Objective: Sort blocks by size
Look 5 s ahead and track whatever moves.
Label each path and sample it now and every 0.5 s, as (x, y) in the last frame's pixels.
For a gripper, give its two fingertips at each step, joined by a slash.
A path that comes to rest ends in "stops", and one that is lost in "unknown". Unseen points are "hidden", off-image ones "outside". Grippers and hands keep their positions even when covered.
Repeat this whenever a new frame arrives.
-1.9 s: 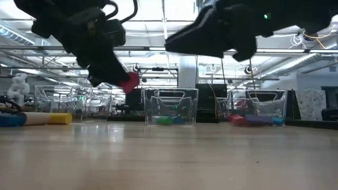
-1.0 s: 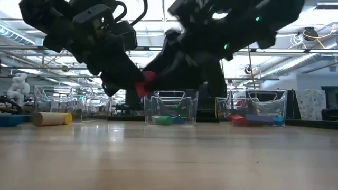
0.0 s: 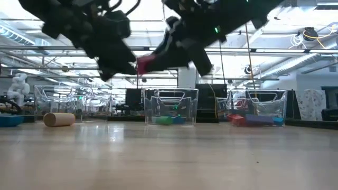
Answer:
red block: (146, 64) (163, 80) (180, 97) (181, 113) (185, 119) stops
plain wooden cylinder: (59, 120) (71, 120) (83, 120) (96, 121) (111, 121) (129, 122) (149, 122) (173, 123) (200, 124) (232, 124) (268, 125)
blue block: (9, 121) (9, 121) (9, 121) (9, 121) (9, 121) (9, 121) (7, 119) (26, 118) (72, 111) (135, 79) (156, 52)
robot's left gripper: (136, 72)/(134, 61) (99, 89)/(101, 85) (71, 104)/(73, 103) (61, 107)/(62, 104) (19, 110)/(18, 108) (15, 111)/(8, 112) (2, 123)/outside (5, 126)/outside (73, 124)/(71, 124) (143, 86)/(141, 83) (166, 57)/(165, 56)
robot's right gripper: (148, 69)/(148, 66) (170, 66)/(171, 66) (171, 90)/(172, 91) (168, 95)/(169, 96) (172, 80)/(173, 83) (167, 77)/(168, 81) (169, 77)/(168, 81) (174, 81)/(173, 84) (188, 68)/(186, 72) (192, 42)/(187, 50) (178, 45)/(176, 50)

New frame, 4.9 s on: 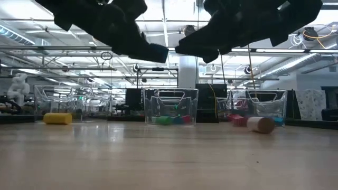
plain wooden cylinder: (260, 125) (299, 126) hidden hidden hidden hidden hidden hidden hidden hidden hidden
blue block: (156, 53) (159, 49) (158, 50) (158, 51) (165, 43) (177, 64) (174, 90) (170, 104) (166, 116) stops
robot's left gripper: (164, 60)/(163, 58) (168, 55)/(168, 53) (168, 55)/(168, 54) (168, 55)/(168, 54) (157, 73)/(158, 72) (126, 101)/(127, 101) (113, 100)/(115, 98) (76, 89)/(78, 84) (27, 90)/(23, 81) outside outside
robot's right gripper: (180, 43)/(177, 49) (174, 36)/(173, 40) (161, 46)/(161, 49) (161, 49)/(161, 50) (164, 41)/(165, 42) (174, 60)/(175, 61) (171, 90)/(172, 90) (161, 105)/(162, 106) (161, 106)/(164, 106) (159, 79)/(162, 81) (149, 69)/(150, 73)

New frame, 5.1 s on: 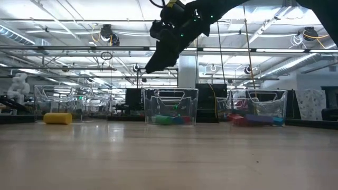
green block: hidden hidden hidden (44, 105) (106, 84) (141, 74) (149, 73) (151, 73) (159, 70) (169, 70) (163, 101)
robot's left gripper: outside outside outside (50, 108)/(46, 108) (114, 86)/(113, 82) (148, 78)/(147, 70) (153, 76)/(153, 67) (153, 79)/(153, 68) (121, 72)/(123, 60) (94, 79)/(96, 71) (66, 92)/(65, 88)
robot's right gripper: (147, 68)/(148, 72) (147, 68)/(148, 72) (155, 64)/(155, 67) (185, 66)/(179, 69) (188, 61)/(180, 62) (172, 63)/(161, 54) (153, 80)/(144, 68) (149, 76)/(147, 72) (156, 71)/(156, 68) (169, 69)/(170, 69) (164, 101)/(165, 102)

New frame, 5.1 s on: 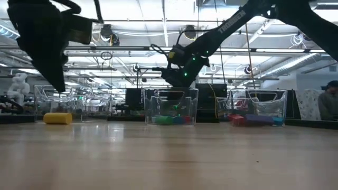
green block: (162, 108) (161, 111) (158, 119) stops
robot's left gripper: (63, 93)/(61, 88) (64, 93)/(63, 90) (37, 95)/(30, 88) outside outside outside outside outside outside outside outside
robot's right gripper: (165, 106)/(166, 106) (165, 108)/(167, 108) (163, 79)/(165, 80) (162, 60)/(163, 62) (165, 76)/(165, 78) (162, 71)/(161, 74) (161, 70)/(160, 73) (163, 72)/(162, 75) (164, 73)/(163, 75) (166, 75)/(165, 77) (166, 75)/(165, 76)

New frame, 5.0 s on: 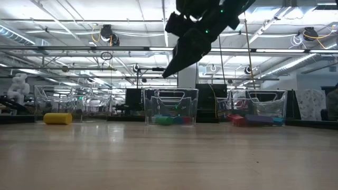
red block: hidden (6, 124) (65, 115) (132, 101) (162, 83) (171, 75) (171, 77) (170, 70) (169, 61) (170, 75) (172, 95)
robot's left gripper: outside outside (67, 122)/(57, 124) (138, 109)/(133, 108) (173, 87)/(170, 82) (177, 82)/(174, 77) (177, 83)/(175, 77) (180, 84)/(181, 75) (171, 87)/(171, 79) (153, 74)/(154, 67) (126, 72)/(129, 67)
robot's right gripper: (166, 75)/(165, 76) (178, 70)/(175, 69) (195, 82)/(191, 80) (195, 83)/(188, 78) (186, 73)/(178, 64) (176, 84)/(169, 74) (173, 82)/(170, 75) (171, 79)/(169, 75) (170, 74)/(168, 70) (169, 68)/(170, 65) (169, 95)/(170, 95)

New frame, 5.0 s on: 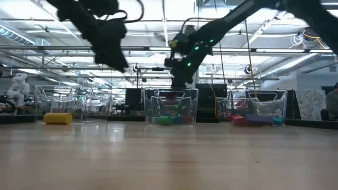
red block: (172, 95) (170, 109) (172, 115) stops
robot's left gripper: (126, 72)/(129, 67) (103, 82)/(108, 80) (89, 86)/(95, 84) (73, 87)/(75, 89) (64, 104)/(60, 110) (61, 112)/(56, 119) (55, 119)/(49, 127) (66, 117)/(61, 120) (72, 99)/(79, 103) (50, 99)/(63, 104) (32, 108)/(61, 117)
robot's right gripper: (169, 95)/(170, 95) (167, 108)/(169, 108) (165, 99)/(169, 100) (157, 71)/(160, 72) (169, 75)/(171, 77) (184, 74)/(186, 77) (200, 75)/(202, 79) (202, 73)/(203, 77) (200, 71)/(202, 73) (198, 72)/(200, 74) (197, 71)/(198, 73)

